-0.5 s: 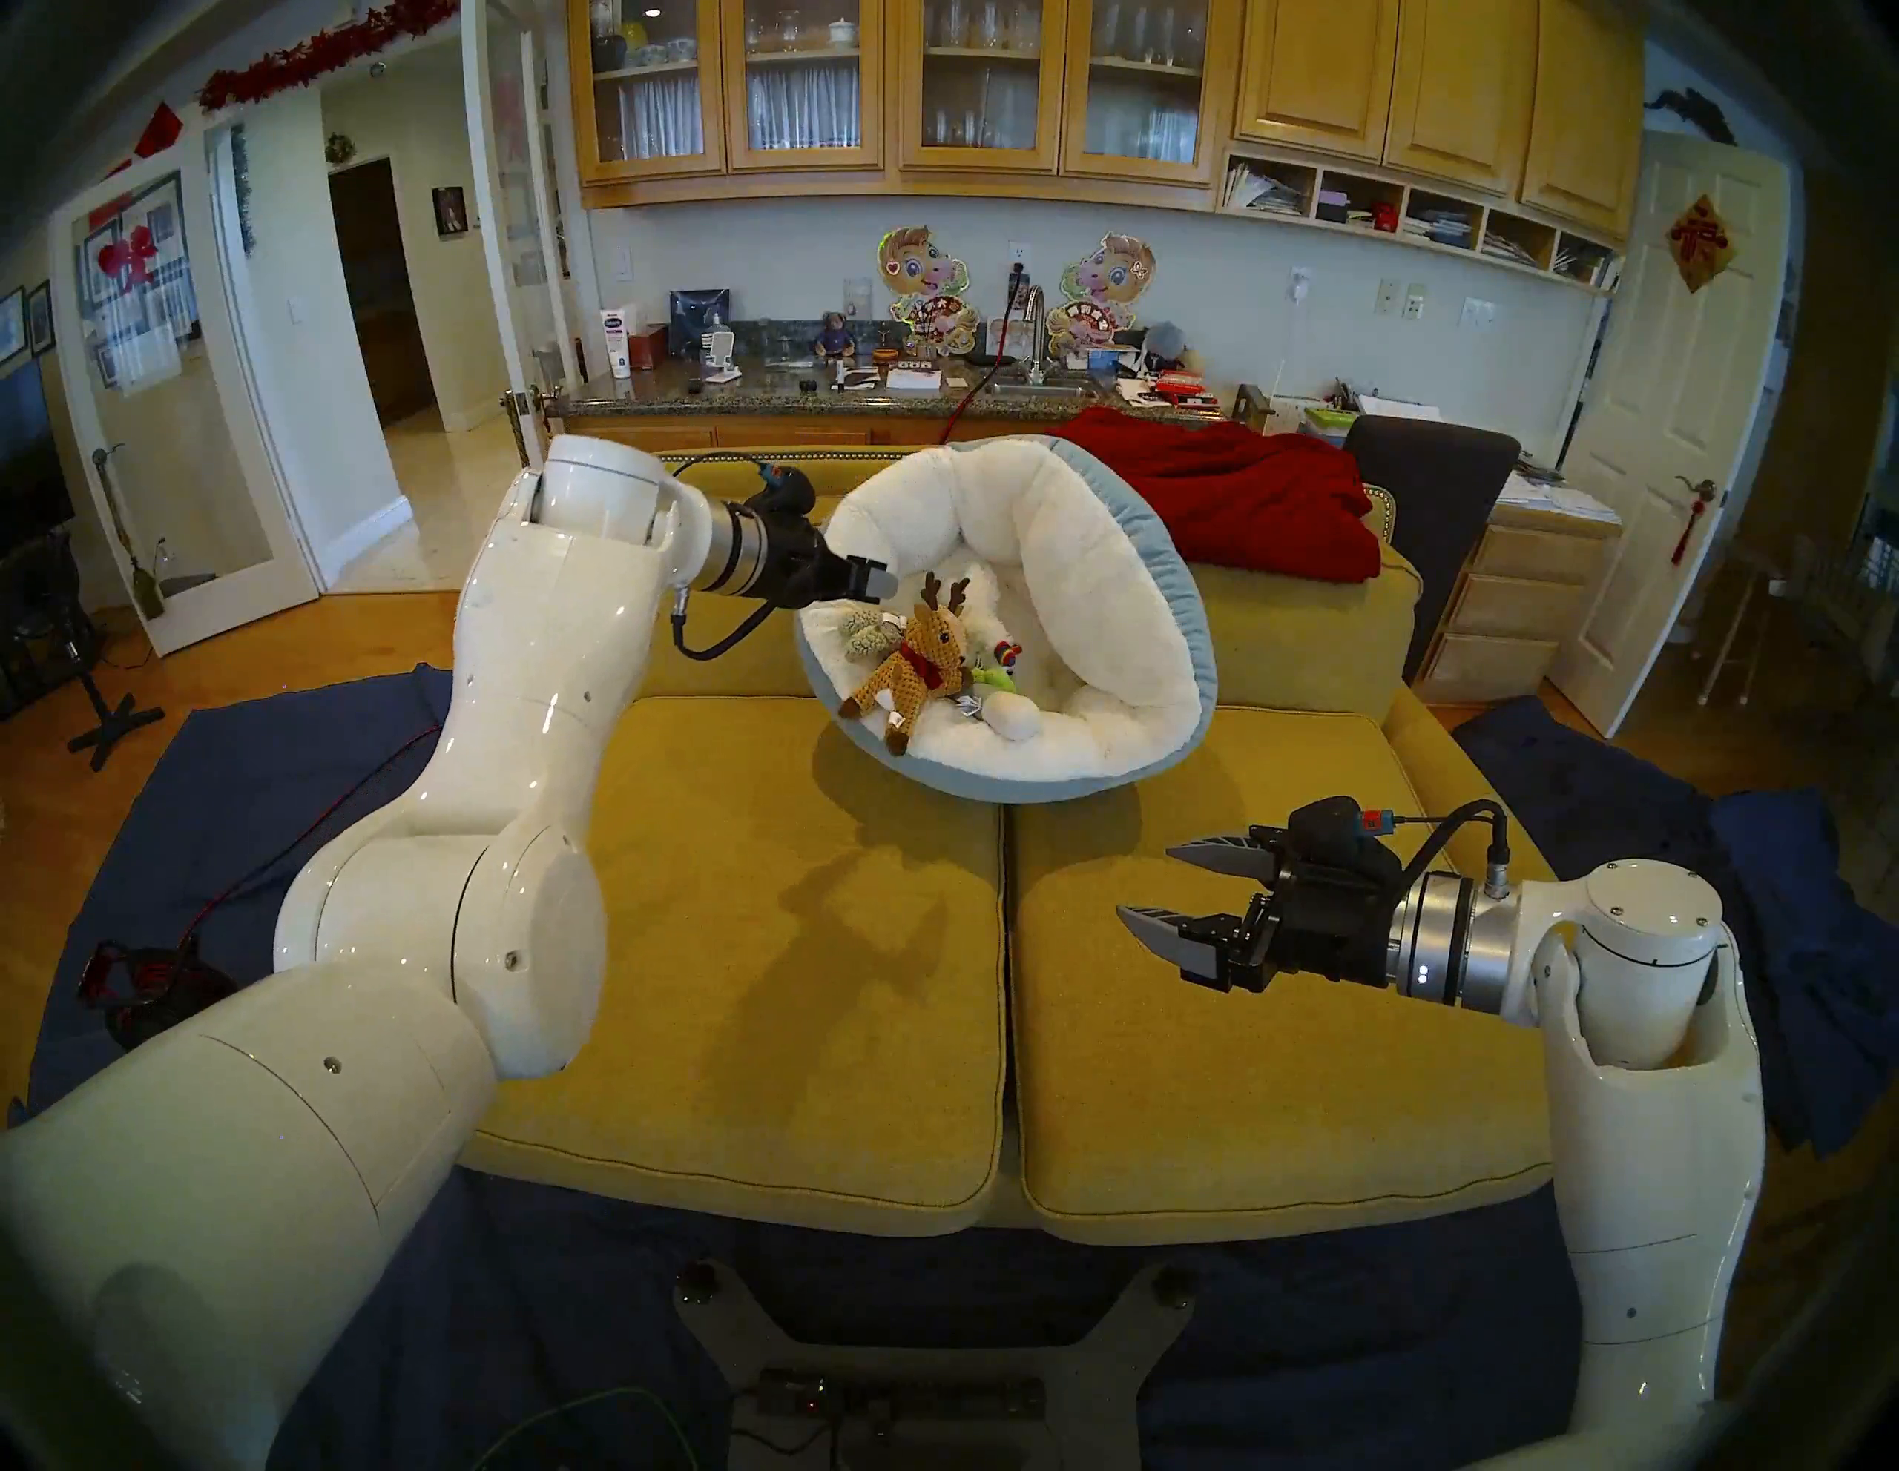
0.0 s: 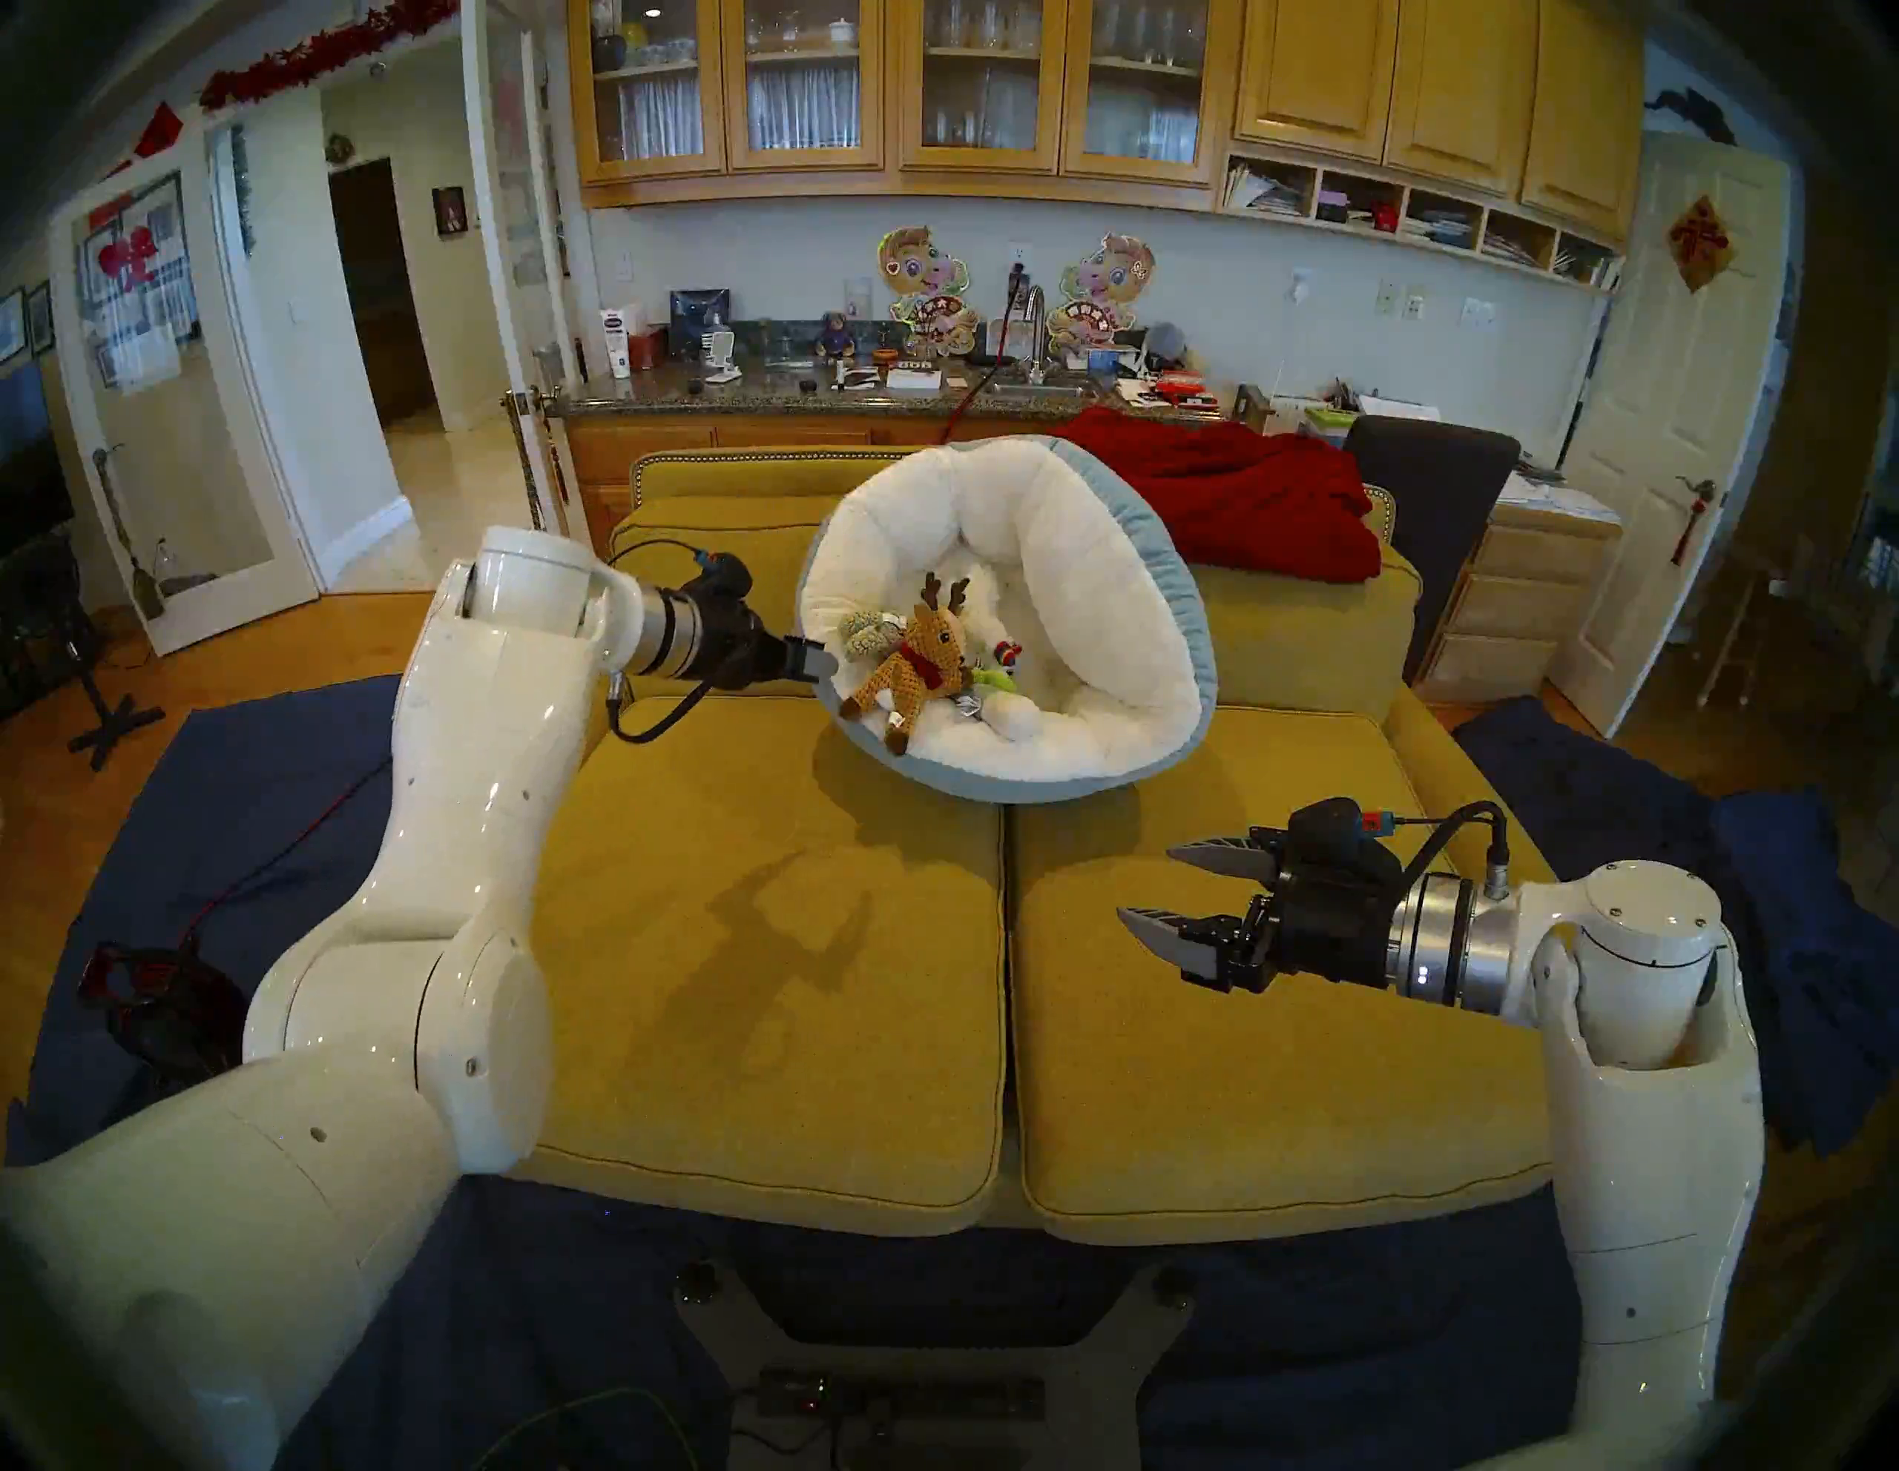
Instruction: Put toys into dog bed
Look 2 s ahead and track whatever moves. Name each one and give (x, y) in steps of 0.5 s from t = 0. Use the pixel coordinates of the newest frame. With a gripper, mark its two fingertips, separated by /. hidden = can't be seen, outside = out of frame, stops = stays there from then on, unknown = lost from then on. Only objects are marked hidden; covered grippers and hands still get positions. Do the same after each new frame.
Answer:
robot's left gripper: (757, 643)/(814, 652) (746, 692)/(800, 705) (773, 688)/(825, 716) (753, 693)/(812, 732) (743, 695)/(807, 732)

